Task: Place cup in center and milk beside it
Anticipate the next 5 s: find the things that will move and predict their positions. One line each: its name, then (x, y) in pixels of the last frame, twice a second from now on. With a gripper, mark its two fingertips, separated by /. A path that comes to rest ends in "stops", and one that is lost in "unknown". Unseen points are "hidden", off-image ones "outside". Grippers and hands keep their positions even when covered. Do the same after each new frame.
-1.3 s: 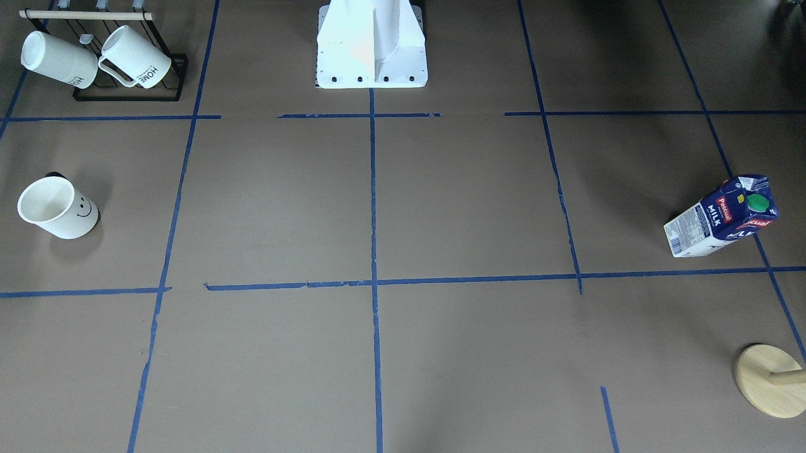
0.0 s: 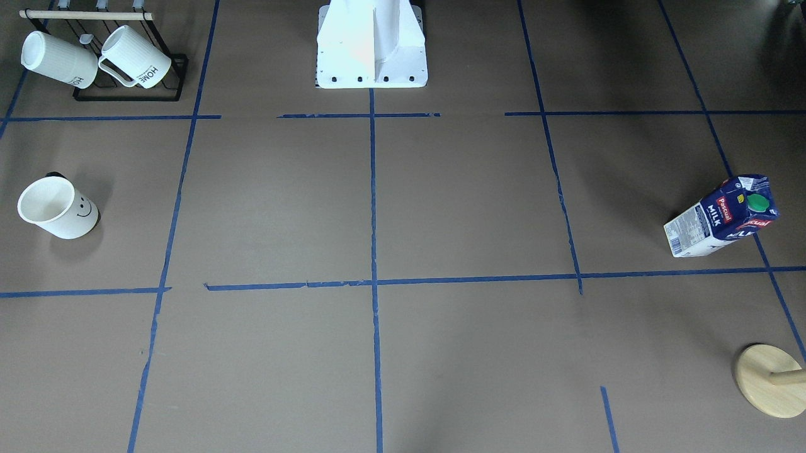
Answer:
white mug with black handle: (58, 206) (58, 206) (58, 206) (58, 206) (58, 206) (62, 208) (117, 210) (246, 214) (327, 218) (347, 223) (349, 223)
robot's right gripper: outside outside outside (15, 193)/outside (42, 206)/outside (44, 218)/(24, 222) (71, 215)/(68, 216) (226, 216)/(223, 217) (315, 226)/(312, 226) (328, 228)/(325, 228) (348, 222)/(322, 223)

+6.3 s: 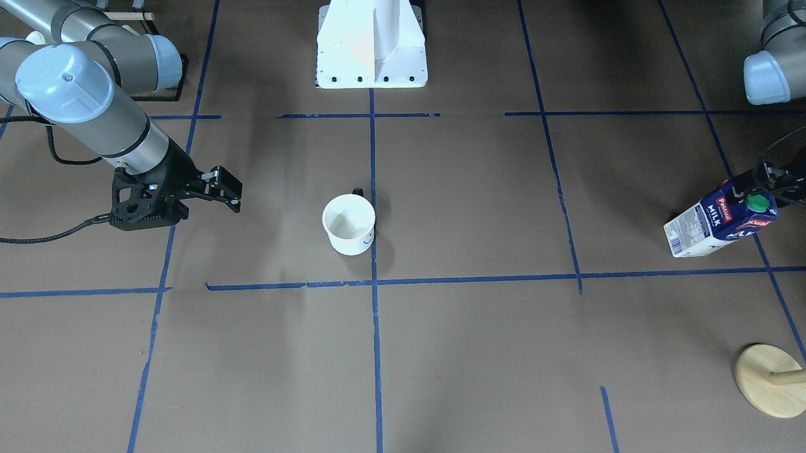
blue and white milk carton: (720, 216) (720, 216) (628, 206) (522, 194) (444, 188) (414, 194) (395, 198) stops
robot's left gripper: (776, 202)/(729, 199) (758, 204)/(714, 201) (738, 200)/(717, 199) (585, 166)/(563, 165) (441, 176)/(420, 176) (411, 185)/(390, 186) (409, 184)/(383, 185) (428, 176)/(377, 177) (538, 157)/(484, 149) (765, 178)/(707, 163) outside
robot's right gripper: (238, 209)/(190, 216) (241, 209)/(194, 215) (243, 207)/(196, 214) (213, 209)/(165, 215) (179, 209)/(130, 216) (177, 209)/(128, 216) (178, 209)/(129, 216) (174, 210)/(124, 217) (73, 213)/(19, 224) outside outside

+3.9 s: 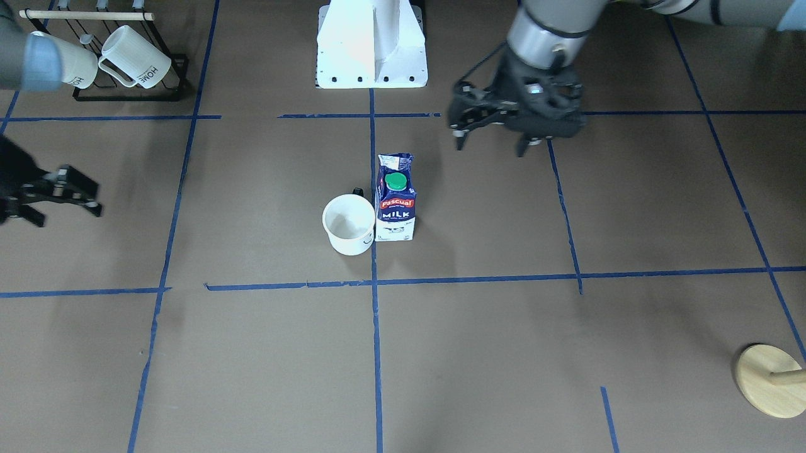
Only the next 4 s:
robot's left gripper: (512, 155)/(458, 149) (725, 174)/(668, 160) outside outside outside outside outside outside outside
robot's right gripper: (100, 213)/(47, 223) outside outside outside outside outside outside stops

